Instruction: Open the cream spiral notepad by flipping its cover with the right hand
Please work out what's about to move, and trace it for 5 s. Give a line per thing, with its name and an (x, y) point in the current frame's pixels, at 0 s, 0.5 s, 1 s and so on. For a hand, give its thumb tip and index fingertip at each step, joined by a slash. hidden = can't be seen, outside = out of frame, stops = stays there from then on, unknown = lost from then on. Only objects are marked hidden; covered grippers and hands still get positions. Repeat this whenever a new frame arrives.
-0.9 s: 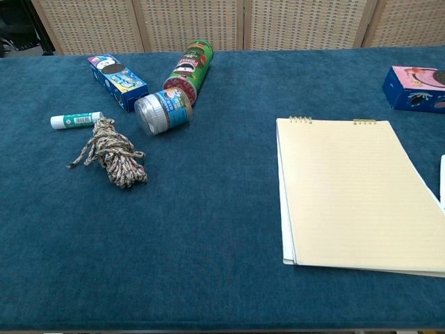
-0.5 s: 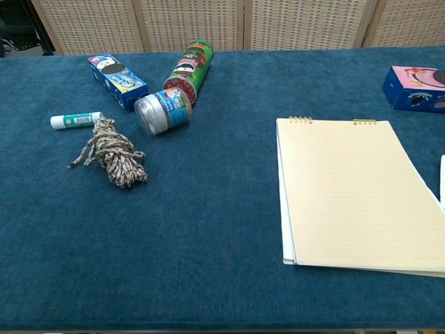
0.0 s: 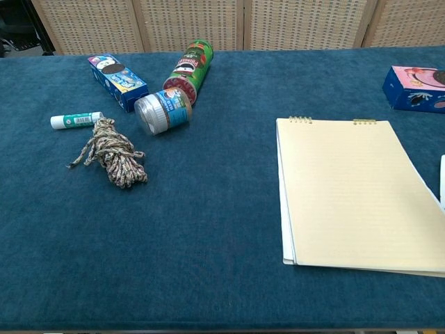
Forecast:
cream spiral notepad: (358, 197) (358, 197) (358, 196) (355, 193) (352, 189) (350, 186) (347, 184) (345, 184) (342, 202) (331, 227) (323, 243)
right robot hand: outside (444, 243)/(419, 198) (444, 250)/(408, 207) (444, 245)/(405, 203) (437, 237)/(397, 193) (426, 230)/(391, 192) (417, 225)/(407, 207) (411, 224)/(410, 213) (414, 239)/(417, 231) (414, 260)/(414, 252) (400, 288)/(396, 279)

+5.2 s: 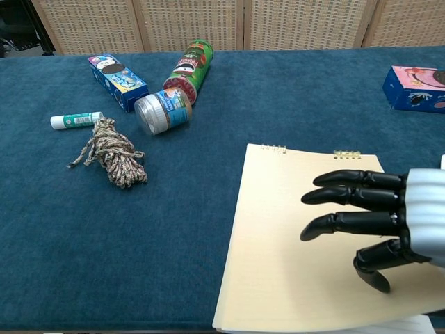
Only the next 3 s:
cream spiral notepad: (321, 246) (321, 243) (312, 197) (314, 153) (312, 166) (306, 188) (305, 191)
right robot hand: (391, 301)/(387, 291) (378, 261)/(377, 252) (349, 117)/(348, 105) (354, 24)/(355, 15) (381, 22)/(397, 2) (396, 30)/(427, 4) (422, 7)/(444, 0)

